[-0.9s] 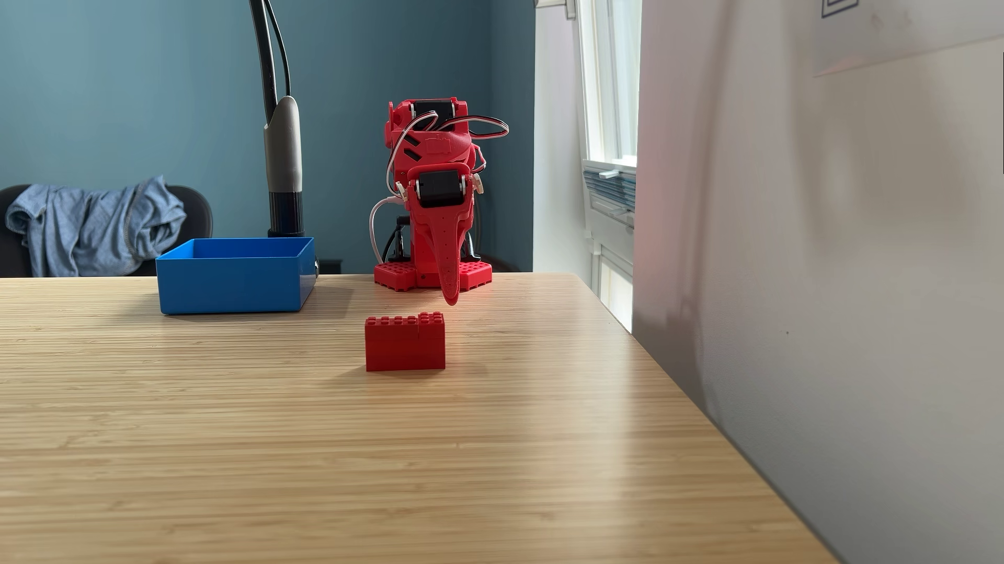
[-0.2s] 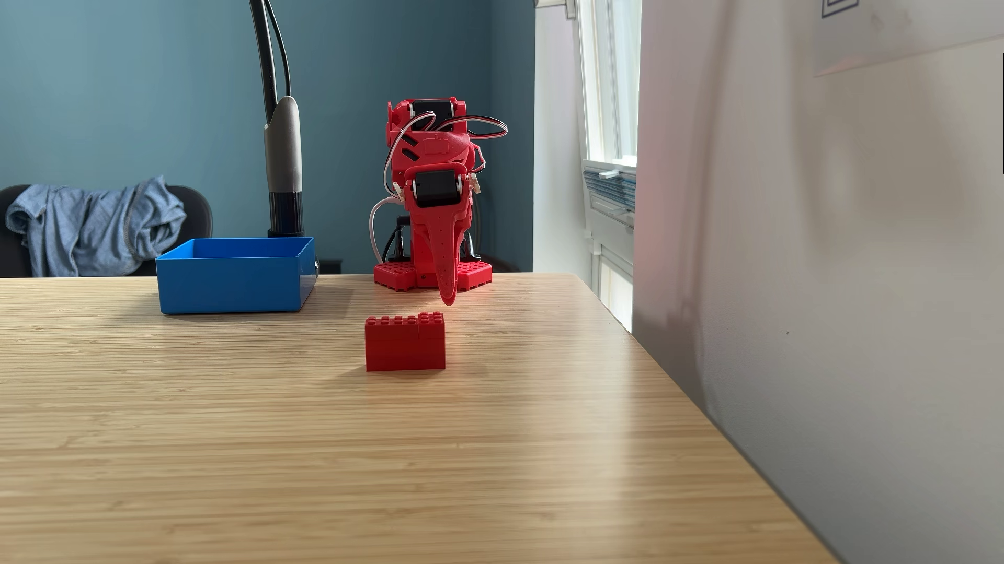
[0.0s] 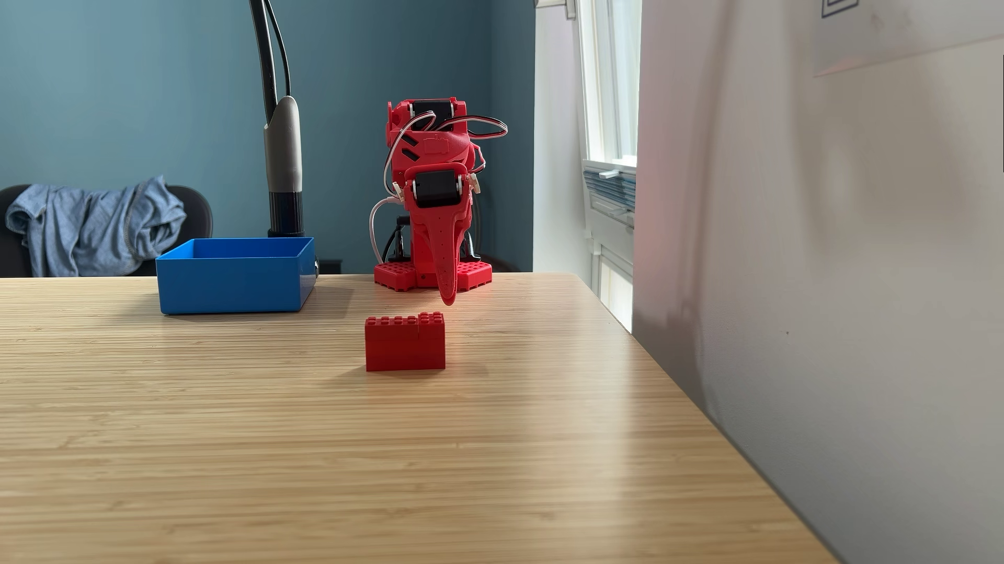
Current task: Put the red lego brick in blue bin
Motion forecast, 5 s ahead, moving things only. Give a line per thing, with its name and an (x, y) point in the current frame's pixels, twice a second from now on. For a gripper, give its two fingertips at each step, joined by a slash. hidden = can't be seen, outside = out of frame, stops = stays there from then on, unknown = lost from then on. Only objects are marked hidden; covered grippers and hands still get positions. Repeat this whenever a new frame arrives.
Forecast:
red lego brick: (405, 342) (405, 342) (405, 342) (405, 342) (405, 342) (405, 342) (405, 342) (405, 342) (407, 342) (406, 339) (383, 323)
gripper: (450, 314)/(450, 314) (450, 314)/(450, 314) (451, 305)/(451, 305) (436, 261)/(436, 261) (436, 242)/(436, 242) (413, 259)/(392, 248) (396, 283)/(369, 280) (393, 317)/(369, 320) (428, 347)/(415, 356) (432, 364)/(424, 371) (419, 359)/(412, 362)

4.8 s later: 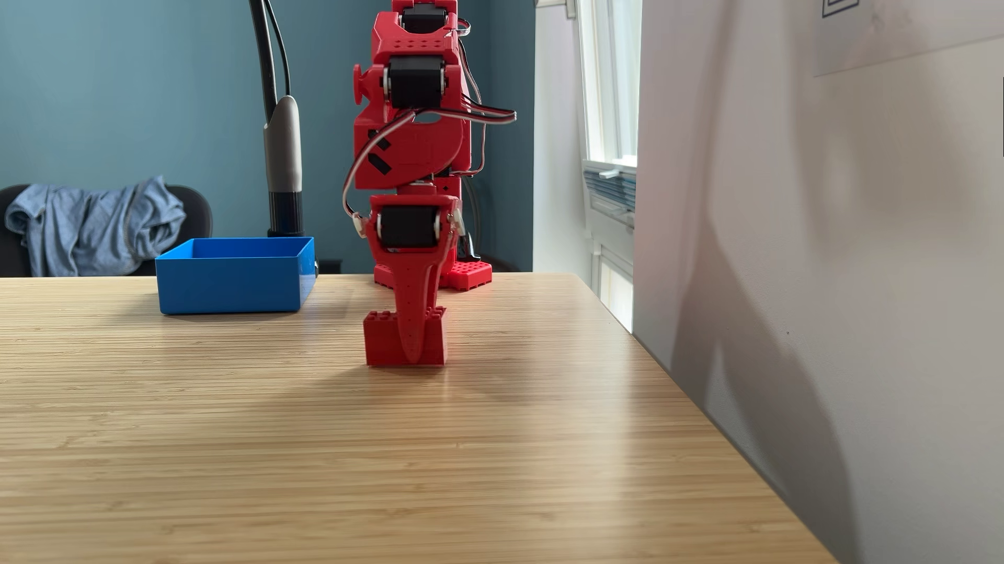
red lego brick: (405, 337) (350, 303) (295, 269) (251, 210) (244, 217) (262, 268) stops
gripper: (430, 362)/(424, 366) (405, 350)/(397, 355) (323, 295)/(311, 299) (260, 216)/(245, 216) (264, 229)/(250, 231) (275, 286)/(263, 288) (273, 295)/(251, 298) (275, 252)/(255, 255) (290, 226)/(290, 226) (380, 244)/(380, 244) (426, 253)/(426, 253)

